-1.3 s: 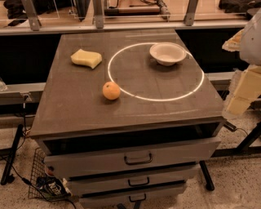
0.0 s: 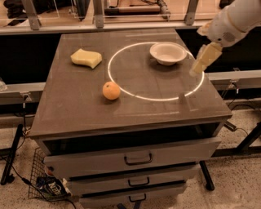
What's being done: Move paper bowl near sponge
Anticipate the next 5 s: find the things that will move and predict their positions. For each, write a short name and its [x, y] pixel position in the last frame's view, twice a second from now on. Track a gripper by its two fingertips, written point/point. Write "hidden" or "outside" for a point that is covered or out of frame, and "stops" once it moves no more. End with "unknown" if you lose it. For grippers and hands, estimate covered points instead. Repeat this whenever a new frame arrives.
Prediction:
white paper bowl: [168, 53] [168, 53] [168, 53] [166, 53] [163, 54] [154, 51] [136, 43] [120, 43] [110, 45] [107, 50] [108, 52]
robot gripper: [198, 31]/[192, 74] [183, 38]/[178, 73] [168, 45]/[163, 72] [162, 54]/[160, 65] [159, 54]/[159, 60] [152, 49]/[153, 55] [136, 44]/[136, 50] [121, 43]/[121, 49] [111, 45]/[111, 51] [106, 46]/[107, 58] [111, 36]/[115, 71]

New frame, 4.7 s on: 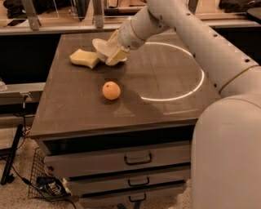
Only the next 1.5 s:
robot gripper: [106, 44]/[108, 63] [118, 32]/[120, 69] [139, 17]/[136, 63] [172, 4]/[166, 41]

